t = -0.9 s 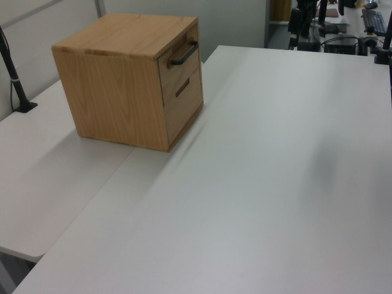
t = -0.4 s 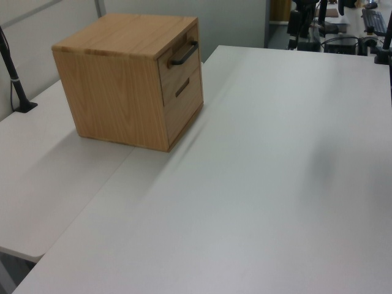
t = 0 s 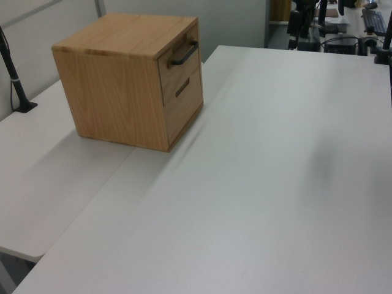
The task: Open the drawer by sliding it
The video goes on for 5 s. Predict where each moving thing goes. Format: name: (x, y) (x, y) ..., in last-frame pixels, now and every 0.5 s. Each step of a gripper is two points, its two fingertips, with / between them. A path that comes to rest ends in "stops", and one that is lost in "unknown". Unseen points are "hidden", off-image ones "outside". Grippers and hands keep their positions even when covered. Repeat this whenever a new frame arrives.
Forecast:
wooden drawer with black handle: (151, 64) (151, 64) (151, 64) (151, 64) (151, 64) (151, 64) (151, 64) (151, 64) (151, 64) (156, 64) (166, 65)
gripper: (303, 38)/(292, 48) (302, 38)/(293, 48) (280, 32)/(286, 46) (253, 17)/(261, 36) (219, 21)/(232, 44) (196, 39)/(205, 56) (186, 50)/(195, 64) (184, 55)/(189, 63) (184, 55)/(188, 61) (191, 55)/(194, 61) (202, 56)/(205, 62)

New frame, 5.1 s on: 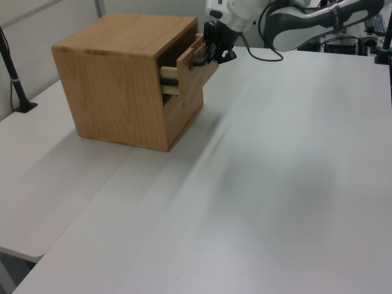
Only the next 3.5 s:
wooden drawer with black handle: (169, 65) (181, 66) (196, 67) (208, 69) (219, 72) stops
gripper: (206, 57)/(209, 62) (220, 58)/(224, 63) (234, 59)/(238, 63) (254, 61)/(259, 64) (262, 58)/(270, 62) (259, 34)/(281, 48) (292, 29)/(296, 45) (301, 30)/(292, 37)

